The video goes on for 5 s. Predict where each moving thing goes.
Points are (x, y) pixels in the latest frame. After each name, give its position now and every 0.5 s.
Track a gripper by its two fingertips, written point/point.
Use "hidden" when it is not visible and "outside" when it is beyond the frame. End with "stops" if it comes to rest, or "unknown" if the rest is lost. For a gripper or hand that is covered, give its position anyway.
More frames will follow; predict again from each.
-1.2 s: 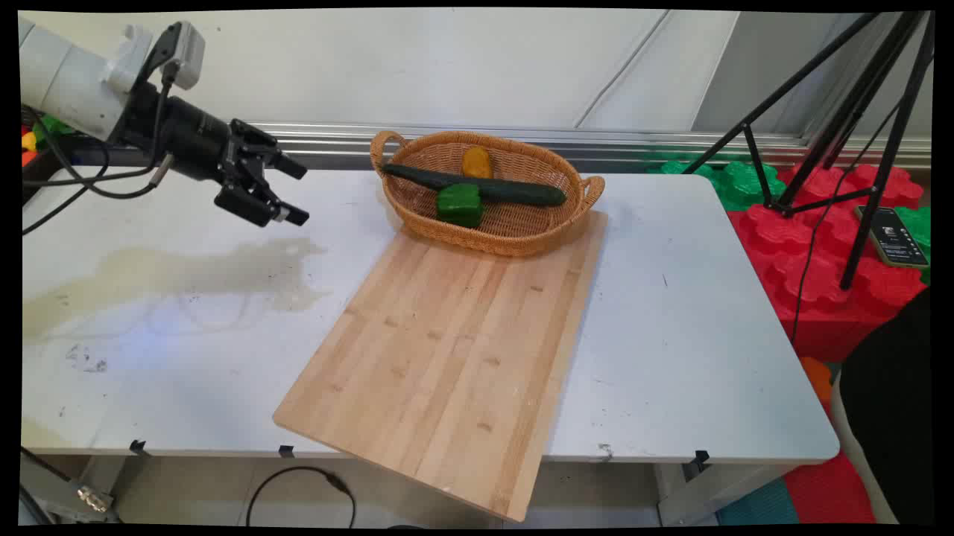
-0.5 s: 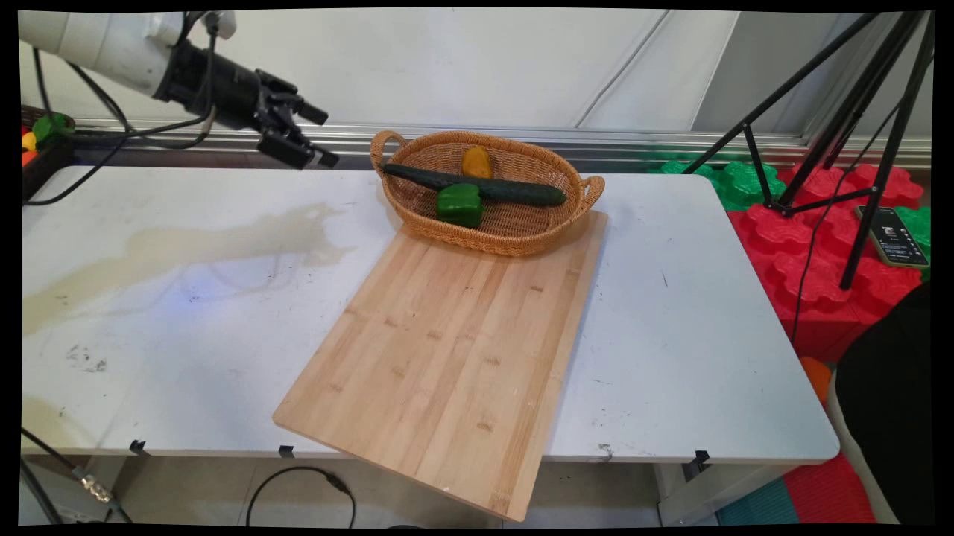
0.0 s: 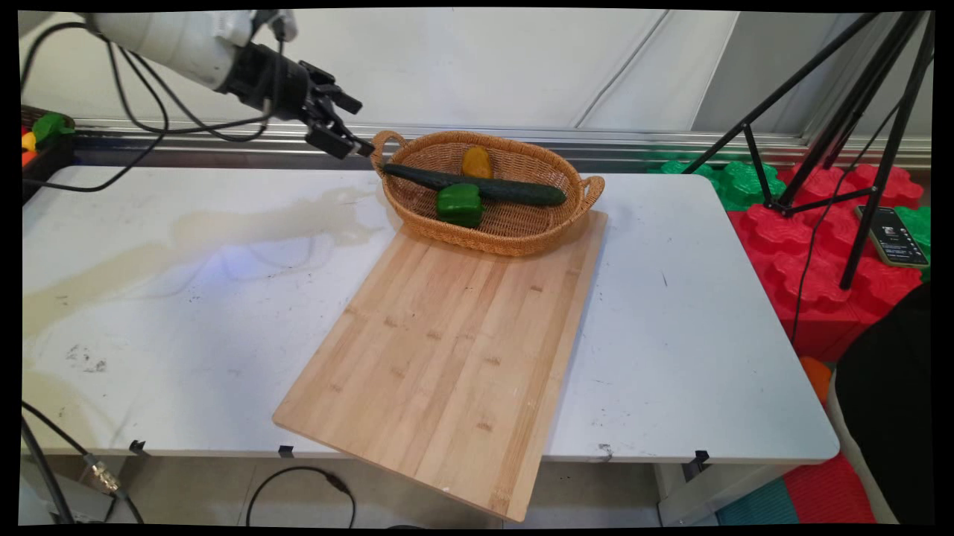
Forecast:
long dark green cucumber: (475, 188) (475, 188) (475, 188) (475, 188) (475, 183) (475, 178) (474, 172) (465, 153) (459, 144) (457, 166) (455, 237)
black two-finger gripper: (371, 150)/(361, 107) (399, 176)/(401, 138) (408, 187)/(412, 146) (415, 197)/(420, 151) (417, 189)/(422, 154) (418, 179)/(423, 156) (417, 169)/(423, 156) (400, 156)/(406, 142) (385, 154)/(389, 139) (372, 181)/(375, 166) (361, 250)/(365, 234)

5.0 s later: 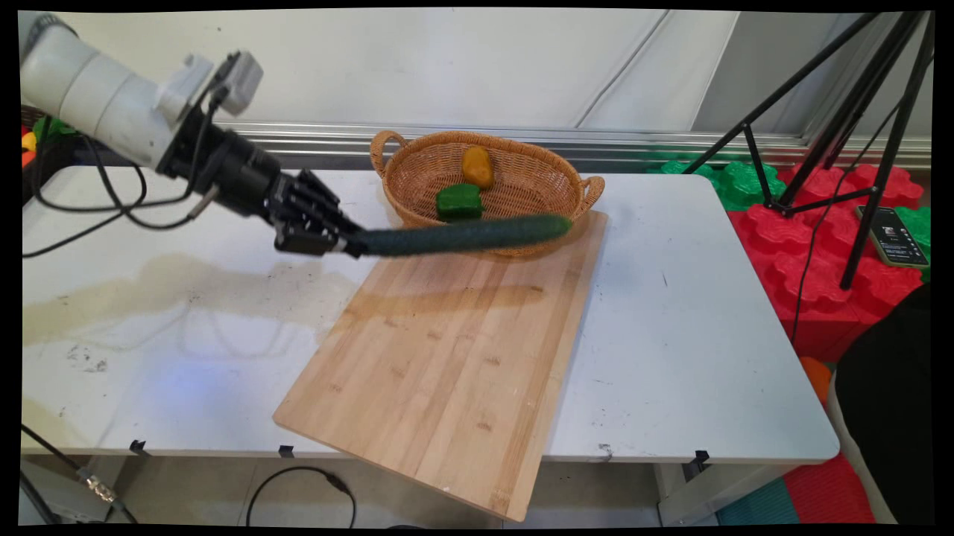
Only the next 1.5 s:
long dark green cucumber: (455, 237) (453, 305) (456, 337) (459, 342)
black two-finger gripper: (361, 250)/(365, 234) (363, 314)/(369, 297) (377, 348)/(382, 328) (385, 363)/(386, 328)

